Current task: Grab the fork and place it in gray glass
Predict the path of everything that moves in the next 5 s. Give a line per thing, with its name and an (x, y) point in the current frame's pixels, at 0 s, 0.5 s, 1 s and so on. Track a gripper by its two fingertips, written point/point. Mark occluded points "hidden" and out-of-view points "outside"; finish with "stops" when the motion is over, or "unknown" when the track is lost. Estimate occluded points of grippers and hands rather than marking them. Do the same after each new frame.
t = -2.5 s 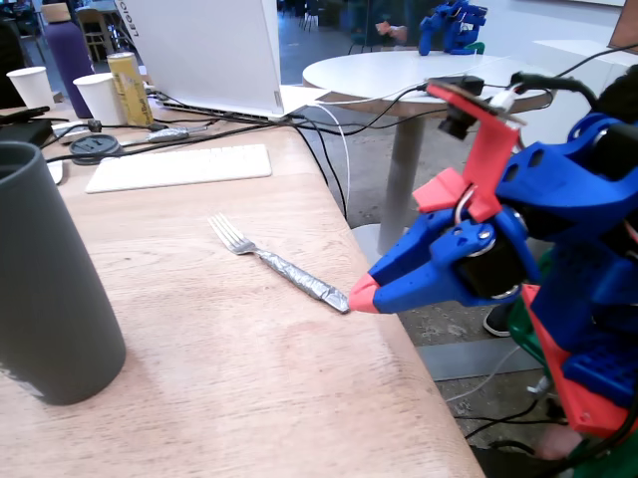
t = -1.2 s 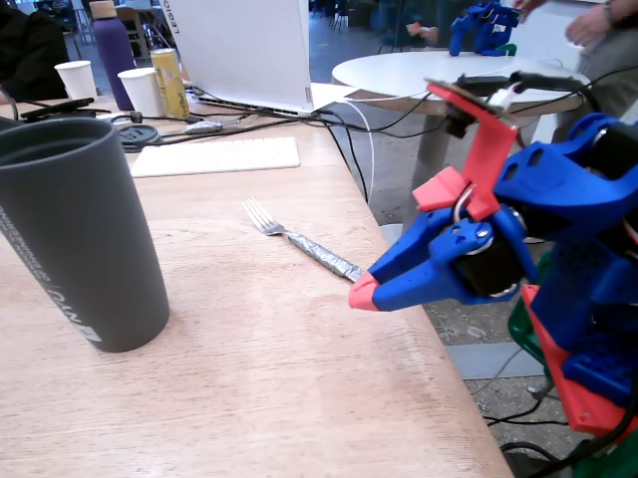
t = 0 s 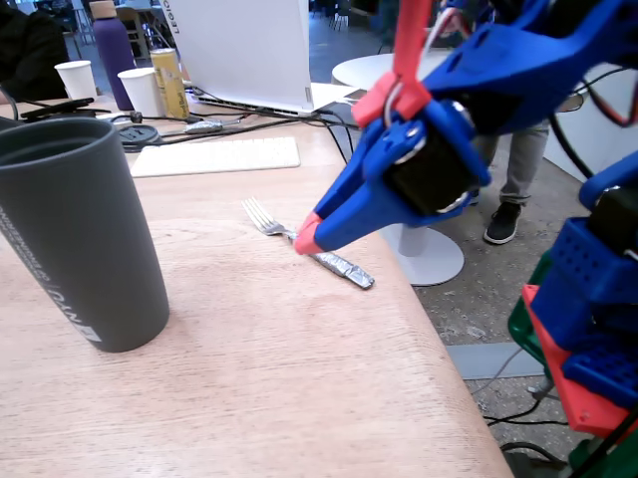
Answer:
silver fork with taped handle: (308, 245) (308, 245) (308, 245) (308, 245) (308, 245) (307, 246) (302, 241) (294, 195) (287, 150) (279, 114) (237, 97)
gripper: (302, 246)/(302, 246) (296, 211)/(297, 211) (314, 199)/(314, 199) (324, 210)/(361, 202) (329, 219)/(367, 209) (337, 240)/(374, 227) (324, 266)/(360, 244) (333, 258)/(340, 255) (317, 223)/(325, 220) (303, 122)/(309, 119) (260, 162)/(265, 157)

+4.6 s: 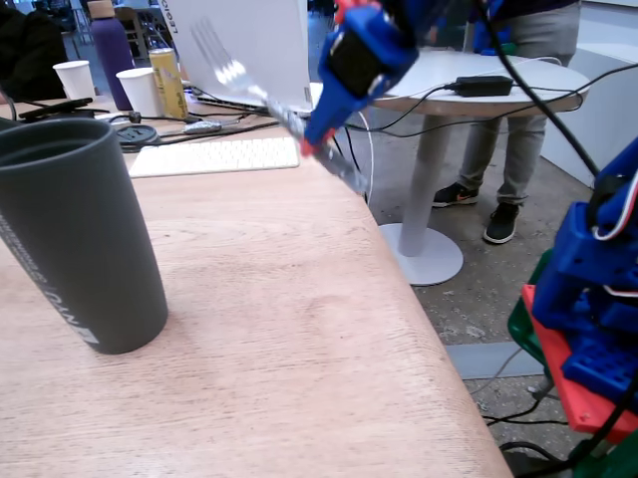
silver fork with taped handle: (278, 110) (226, 94) (197, 25) hidden (5, 70) (13, 113) (42, 155) (72, 197) stops
gripper: (307, 144)/(312, 140) (247, 142)/(253, 137) (189, 56)/(196, 53) outside outside outside outside/(50, 74) (134, 101)/(182, 68) (267, 150)/(267, 150) (349, 286)/(349, 286) (356, 294)/(356, 294)

